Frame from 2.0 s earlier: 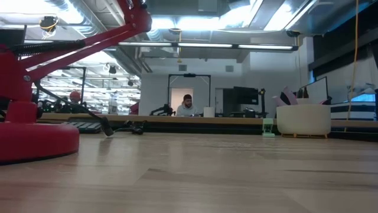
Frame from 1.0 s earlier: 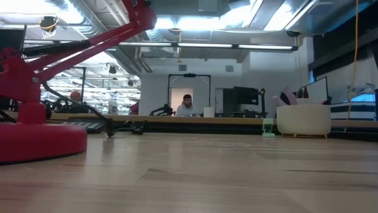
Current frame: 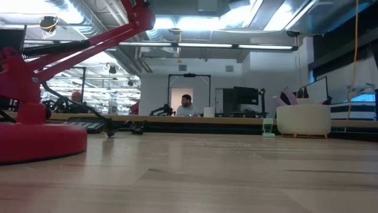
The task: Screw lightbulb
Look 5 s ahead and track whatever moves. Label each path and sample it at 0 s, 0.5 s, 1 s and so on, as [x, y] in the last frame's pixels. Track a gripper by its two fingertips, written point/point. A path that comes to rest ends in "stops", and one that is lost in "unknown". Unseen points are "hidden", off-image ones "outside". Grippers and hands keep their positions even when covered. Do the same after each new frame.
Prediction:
robot's right gripper: outside outside outside outside outside outside/[182, 23] outside outside outside outside outside

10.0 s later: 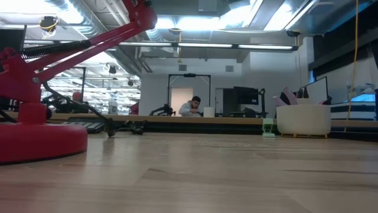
red desk lamp: [62, 82] [64, 81] [66, 81] [72, 82] [75, 82] stops

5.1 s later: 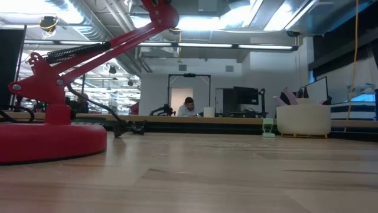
red desk lamp: [77, 82] [77, 82] [78, 82] [80, 82] [85, 83] [89, 83] stops

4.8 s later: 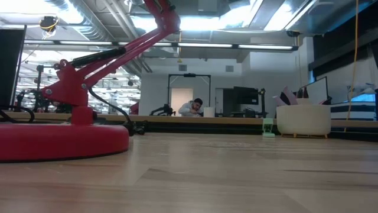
white lightbulb: hidden hidden hidden hidden hidden hidden hidden hidden hidden [241, 118] [240, 126]
robot's right gripper: outside outside outside outside outside outside outside outside outside [235, 106]/[245, 103] [243, 136]/[256, 130]

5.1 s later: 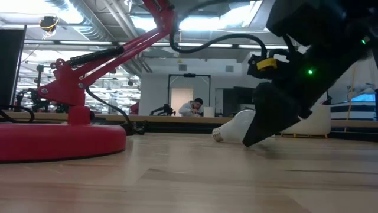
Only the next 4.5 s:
robot's left gripper: outside outside outside outside outside [95, 16]/[95, 16] [91, 23]/[91, 23] [93, 48]/[93, 48] [97, 51]/[97, 51] [97, 51]/[97, 51]
robot's right gripper: [246, 143]/[259, 137] [253, 114]/[263, 111] [248, 21]/[253, 40] outside/[265, 12] outside [279, 15]/[279, 15] [291, 34]/[291, 34] [296, 56]/[296, 56] stops

